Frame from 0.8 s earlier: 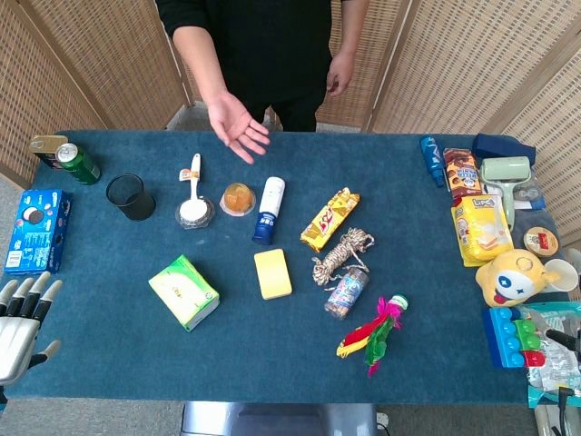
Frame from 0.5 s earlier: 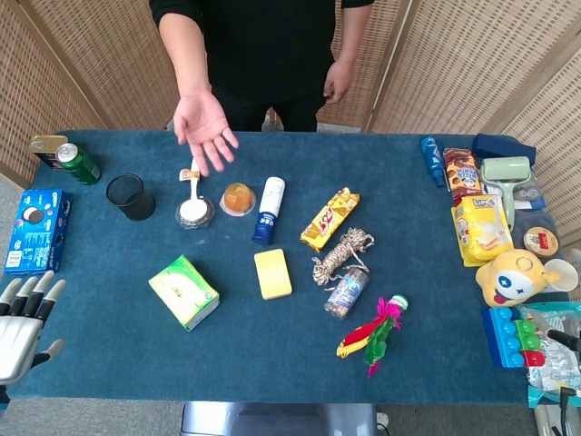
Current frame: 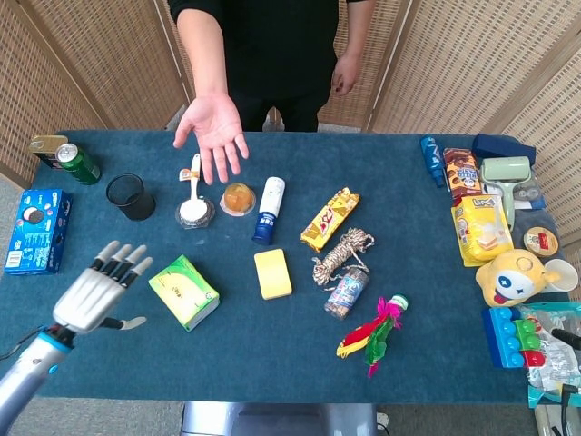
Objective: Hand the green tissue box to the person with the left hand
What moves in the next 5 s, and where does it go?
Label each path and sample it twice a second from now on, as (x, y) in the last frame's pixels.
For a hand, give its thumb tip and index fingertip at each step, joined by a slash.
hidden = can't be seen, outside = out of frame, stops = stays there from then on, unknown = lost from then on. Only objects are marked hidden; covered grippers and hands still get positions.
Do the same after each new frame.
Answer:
green tissue box: (184, 292) (184, 292) (184, 292) (184, 292) (188, 300) (181, 281) (183, 254) (199, 201) (219, 152) stops
left robot hand: (144, 320)/(151, 260) (160, 320)/(172, 263) (154, 308)/(182, 268) (166, 305)/(193, 265) (181, 302)/(199, 279) (174, 287)/(189, 262) (174, 261)/(188, 235) (186, 207)/(200, 177) (203, 160)/(214, 125) (223, 180)/(210, 117) (178, 189)/(154, 111)
right robot hand: (536, 322)/(579, 295) (542, 317)/(579, 295) (546, 314)/(579, 295) stops
human hand on the left: (176, 146)/(209, 183) (172, 147)/(205, 184) (172, 148)/(204, 186) (173, 151)/(207, 189) (175, 151)/(208, 189) (177, 151)/(208, 189) (180, 155)/(210, 192) (182, 157)/(212, 194) (184, 156)/(214, 194) (183, 153)/(214, 189) (182, 152)/(213, 187)

